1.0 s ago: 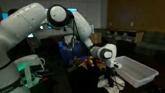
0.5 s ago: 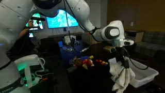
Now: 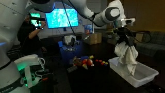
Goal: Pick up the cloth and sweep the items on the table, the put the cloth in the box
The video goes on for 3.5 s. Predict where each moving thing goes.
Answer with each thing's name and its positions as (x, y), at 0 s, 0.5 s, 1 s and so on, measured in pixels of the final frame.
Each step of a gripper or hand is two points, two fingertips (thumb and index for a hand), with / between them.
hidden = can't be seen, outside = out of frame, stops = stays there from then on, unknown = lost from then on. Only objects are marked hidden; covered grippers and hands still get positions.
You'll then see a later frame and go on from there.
white cloth: (127, 57) (124, 51) (125, 60) (127, 70) (127, 72) stops
human hand on the left: (43, 21)/(46, 22) (54, 25)/(56, 25) outside outside outside outside outside outside
human hand on the right: (46, 49)/(46, 51) (46, 48)/(46, 50) (46, 49)/(46, 51) (46, 49)/(46, 51) (43, 50)/(43, 52) (40, 51)/(40, 53) (37, 51)/(37, 53) (35, 52)/(35, 54)
gripper: (128, 49)/(128, 49) (125, 43)/(125, 43) (127, 52)/(125, 51) (129, 51)/(125, 50) (127, 45)/(120, 44) (125, 36)/(116, 35) (125, 31)/(113, 31) (125, 37)/(110, 34)

